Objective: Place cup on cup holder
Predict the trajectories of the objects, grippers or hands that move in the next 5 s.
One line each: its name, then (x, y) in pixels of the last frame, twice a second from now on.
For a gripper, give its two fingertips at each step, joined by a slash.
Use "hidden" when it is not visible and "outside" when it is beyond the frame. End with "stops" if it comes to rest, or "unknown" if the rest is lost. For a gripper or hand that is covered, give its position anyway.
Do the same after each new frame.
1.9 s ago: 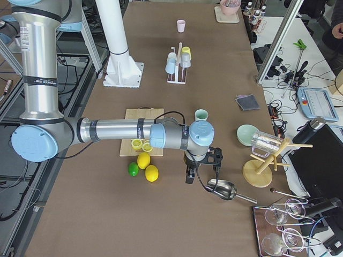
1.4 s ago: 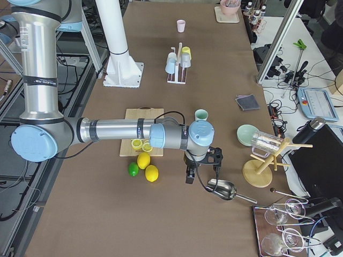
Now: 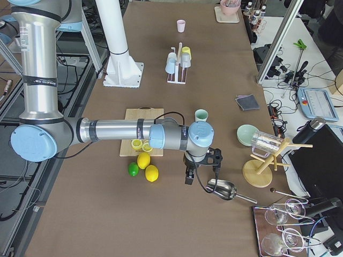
robot's left gripper: outside outside outside/(194, 5) (195, 2)/(192, 9) (197, 3)/(192, 8) (199, 4)/(193, 8) (197, 10)/(192, 14) (194, 17)/(189, 20) (190, 20)/(185, 23) (189, 21)/(183, 23) (187, 22)/(182, 24)
robot's right gripper: (190, 162)/(188, 180) (190, 162)/(188, 180) (193, 160)/(191, 178) (207, 138)/(208, 154) (212, 120)/(215, 134) (214, 99)/(219, 111) (223, 100)/(228, 112) (226, 105)/(233, 115) (222, 108)/(230, 117) (218, 109)/(227, 118) (211, 111)/(219, 120)

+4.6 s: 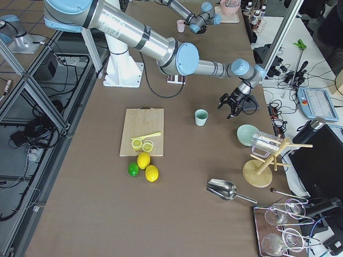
pink cup: (181, 26) hidden hidden hidden hidden hidden hidden hidden hidden (205, 21) (206, 22)
robot's left gripper: (189, 21)/(183, 23) (187, 22)/(181, 24) (186, 22)/(180, 24) (183, 22)/(178, 25) (181, 21)/(175, 24) (180, 20)/(175, 23) (180, 18)/(176, 20) (184, 15)/(179, 18) (197, 15)/(192, 18) (205, 17)/(199, 20) (208, 20)/(201, 23)
robot's right gripper: (217, 109)/(225, 118) (210, 111)/(218, 121) (207, 113)/(216, 122) (203, 113)/(212, 122) stops

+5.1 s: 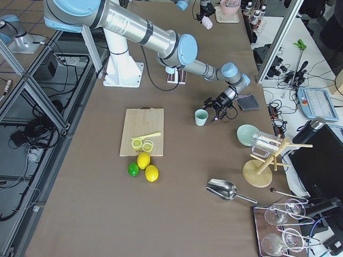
mint green cup: (201, 117) (201, 117) (201, 117) (201, 117) (201, 117) (203, 115) (208, 110) (213, 103) (221, 91) (228, 81) hidden
pink cup: (207, 22) (203, 21) (200, 19) (196, 17) (194, 14) (188, 17) (181, 25) (175, 32) (174, 36) (172, 39) (173, 40)
robot's left gripper: (207, 20)/(201, 23) (206, 21)/(199, 24) (205, 20)/(198, 24) (199, 19)/(192, 23) (196, 15)/(189, 20) (193, 16)/(187, 21) (184, 27)/(177, 31) (178, 35)/(171, 39) (176, 39)/(169, 42) (176, 42)/(168, 45) (175, 43)/(168, 46)
robot's right gripper: (202, 112)/(211, 121) (201, 112)/(210, 122) (200, 113)/(209, 122) (199, 114)/(207, 124) (197, 115)/(206, 124) (197, 116)/(203, 123) (199, 115)/(206, 122) (209, 103)/(216, 109) (220, 90)/(227, 96) (228, 79)/(234, 85) (234, 65)/(240, 72)

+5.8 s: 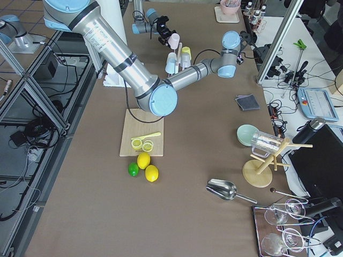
mint green cup: hidden hidden hidden hidden (186, 58) (185, 60) (183, 64) stops
pink cup: (174, 41) (173, 47) (172, 52) stops
robot's left gripper: (177, 44)/(170, 47) (177, 45)/(170, 49) (178, 44)/(168, 49) (178, 41)/(168, 46) (180, 32)/(171, 38) (196, 20)/(187, 28) (205, 11)/(199, 19) outside/(197, 5) outside outside outside
robot's right gripper: (231, 54)/(238, 61) (216, 49)/(224, 56) (198, 46)/(205, 51) (188, 44)/(196, 49) (189, 47)/(197, 52) (187, 49)/(194, 54) (184, 52)/(192, 56) (184, 54)/(191, 59) (182, 55)/(193, 61) (191, 53)/(203, 60) (224, 57)/(235, 66)

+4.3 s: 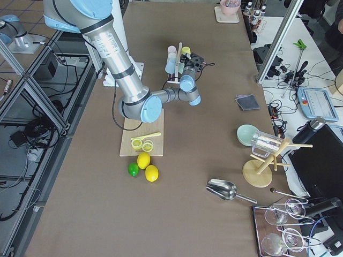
robot's right gripper: (185, 54)/(197, 61) (210, 54)/(221, 62) (236, 67)/(245, 78) (236, 82)/(241, 94) (216, 95)/(218, 106) (189, 127)/(190, 140) (183, 159)/(184, 175) (195, 171)/(194, 189) (198, 166)/(197, 185) stops

